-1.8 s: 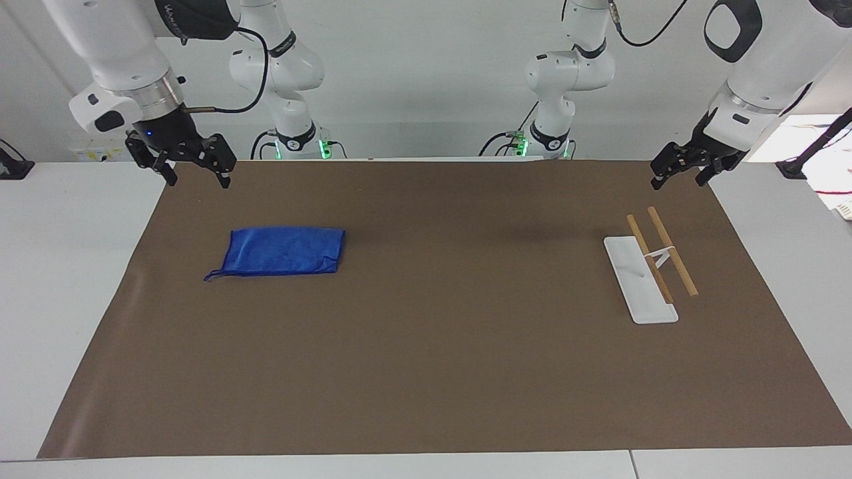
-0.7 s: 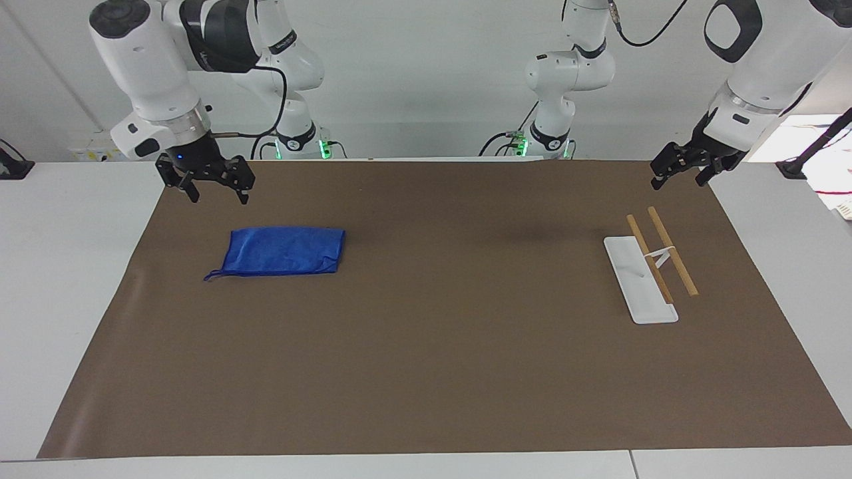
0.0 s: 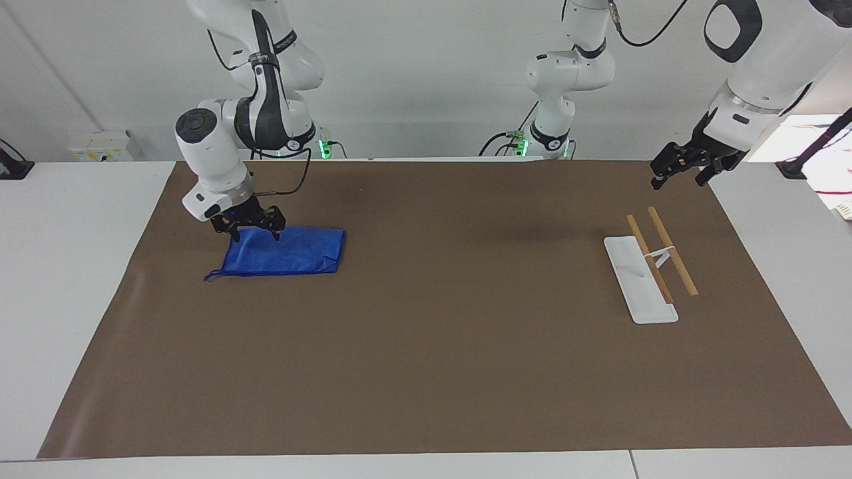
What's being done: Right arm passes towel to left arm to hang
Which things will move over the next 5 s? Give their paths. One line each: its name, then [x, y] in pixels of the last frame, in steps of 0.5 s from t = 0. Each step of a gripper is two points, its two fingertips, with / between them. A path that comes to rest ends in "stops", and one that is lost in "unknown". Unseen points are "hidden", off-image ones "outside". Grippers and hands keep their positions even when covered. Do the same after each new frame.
blue towel: [282, 251] [282, 251] [282, 251] [282, 251] [281, 253] [274, 256] [276, 250] [344, 251] [443, 255] [516, 239] [538, 222]
robot's left gripper: [658, 185]/[698, 182] [658, 185]/[698, 182] [658, 185]/[698, 182] [658, 185]/[698, 182] [658, 185]/[698, 182] [658, 185]/[698, 182] [658, 185]/[698, 182] [658, 185]/[698, 182] [658, 185]/[698, 182] [647, 186]/[689, 183] [629, 194]/[663, 187]
robot's right gripper: [241, 240]/[278, 239] [238, 243]/[272, 241] [241, 248]/[275, 246] [243, 251]/[277, 249] [249, 253]/[278, 251] [259, 252]/[262, 251] [246, 235]/[249, 234] [340, 227]/[343, 227] [442, 246]/[444, 246] [507, 229]/[508, 229] [535, 209]/[535, 210]

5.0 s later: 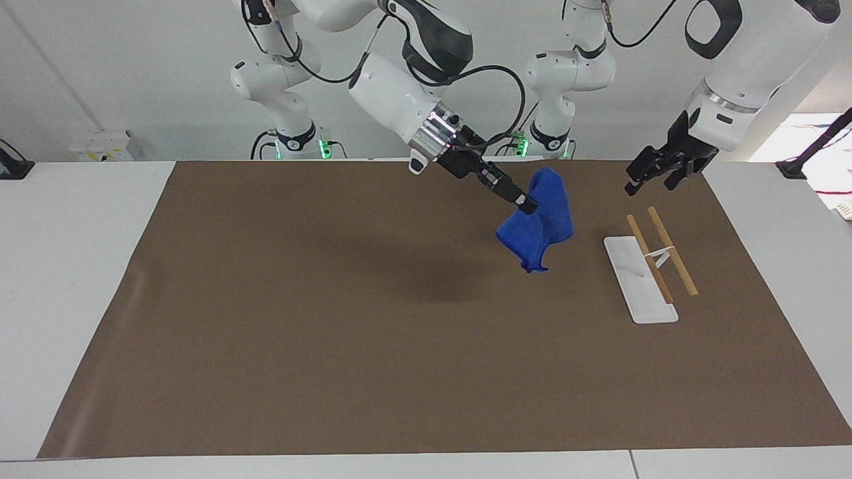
blue towel: [538, 222] [547, 225] [555, 228] [555, 228] [556, 228] [554, 231] [562, 258] [576, 278] [611, 265] [647, 256] [673, 264]
robot's left gripper: [630, 193]/[665, 187] [600, 222]/[609, 198] [589, 241]/[578, 210] [581, 252]/[566, 225] [571, 245]/[570, 244] [573, 247]/[572, 246] [575, 248]/[574, 247] [598, 247]/[598, 246] [636, 241]/[636, 240] [682, 239]/[683, 238] [719, 247]/[720, 246]
robot's right gripper: [534, 208]/[535, 209] [552, 218]/[553, 219] [556, 215]/[557, 215] [556, 215]/[557, 215] [556, 215]/[556, 216] [551, 217]/[555, 220] [491, 256]/[510, 261] [419, 292]/[449, 293] [353, 299]/[392, 298] [260, 280]/[303, 282] [201, 226]/[248, 229]

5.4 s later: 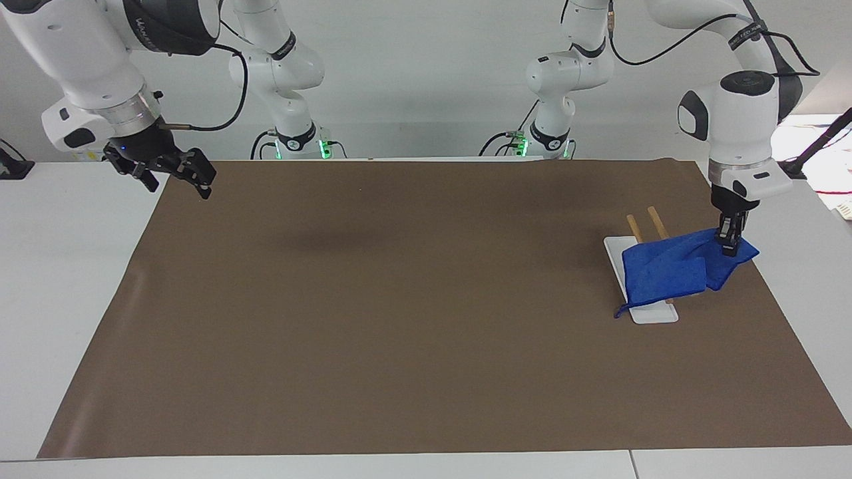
blue towel: [678, 266] [670, 269] [658, 275] stops
robot's left gripper: [728, 252]/[729, 251] [717, 249]/[717, 247] [726, 254]/[725, 231] [710, 255]/[726, 232] [655, 239]/[688, 225] [671, 212]/[710, 204] [659, 199]/[699, 195] [663, 190]/[705, 186] stops

